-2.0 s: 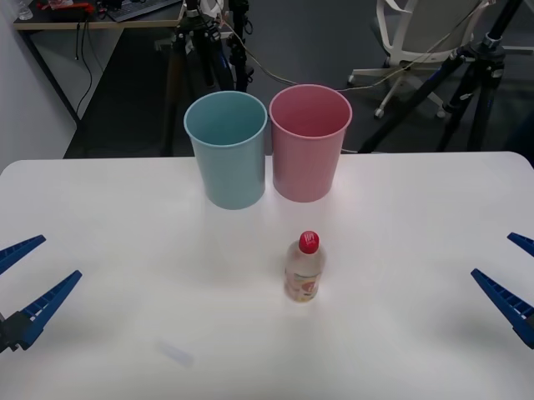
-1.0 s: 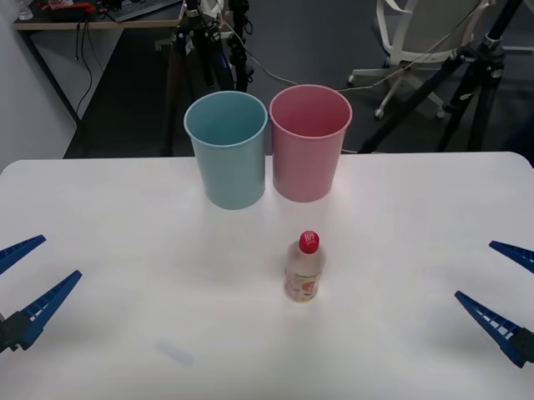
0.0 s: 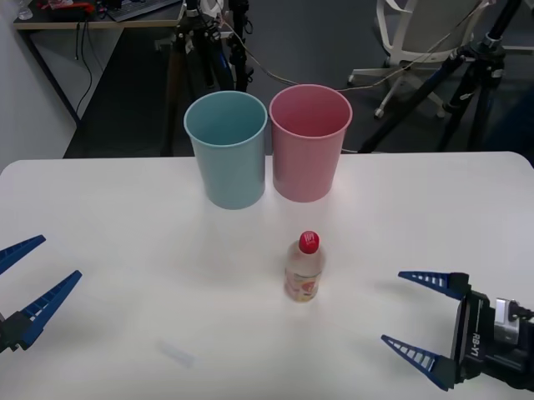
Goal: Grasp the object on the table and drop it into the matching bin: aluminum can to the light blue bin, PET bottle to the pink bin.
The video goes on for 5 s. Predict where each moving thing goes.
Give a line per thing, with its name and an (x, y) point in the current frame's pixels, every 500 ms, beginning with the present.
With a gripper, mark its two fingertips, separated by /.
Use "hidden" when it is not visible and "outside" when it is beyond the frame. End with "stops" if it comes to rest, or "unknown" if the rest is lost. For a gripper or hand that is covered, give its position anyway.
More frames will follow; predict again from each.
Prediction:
PET bottle with red cap: (305, 268) (305, 268) (305, 268) (305, 268) (305, 268) (305, 268) (311, 267) (333, 267) (377, 257) (416, 229) (439, 186)
robot's right gripper: (390, 336)/(405, 278) (347, 328)/(362, 273) (314, 315)/(333, 265) (298, 299)/(320, 254) (283, 287)/(308, 244) (278, 280)/(300, 245) (287, 266)/(293, 257) (307, 266)/(313, 257) (357, 253)/(364, 246) (405, 234)/(413, 228) (425, 193)/(434, 186)

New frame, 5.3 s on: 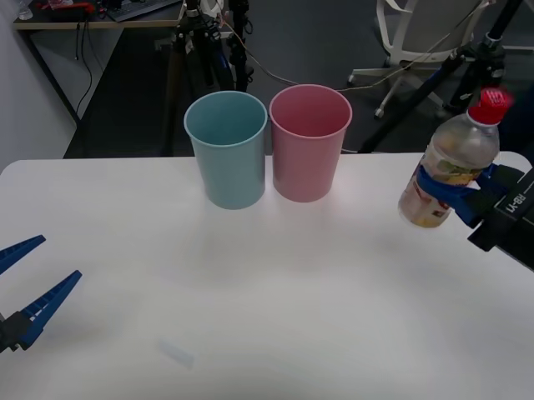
PET bottle with red cap: (451, 163) (426, 104) (395, 63) (356, 47) (330, 47) (319, 53) (317, 50) (307, 121) (311, 147) stops
robot's right gripper: (426, 164)/(435, 156) (410, 106)/(418, 98) (369, 62)/(377, 56) (336, 49)/(343, 43) (313, 50)/(320, 45) (303, 54)/(310, 50) (300, 51)/(307, 47) (291, 53)/(320, 38) (287, 56)/(324, 36) (296, 52)/(334, 32) (326, 72)/(363, 47)

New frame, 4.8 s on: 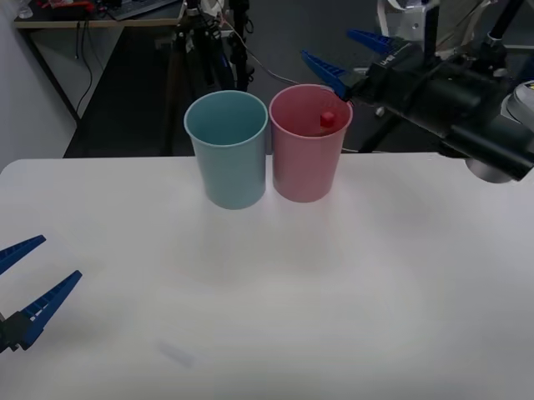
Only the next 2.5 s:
robot's right gripper: (312, 60)/(349, 37) (349, 97)/(386, 67) (377, 134)/(413, 105) (381, 184)/(417, 151) (392, 240)/(424, 207) (397, 260)/(428, 225)

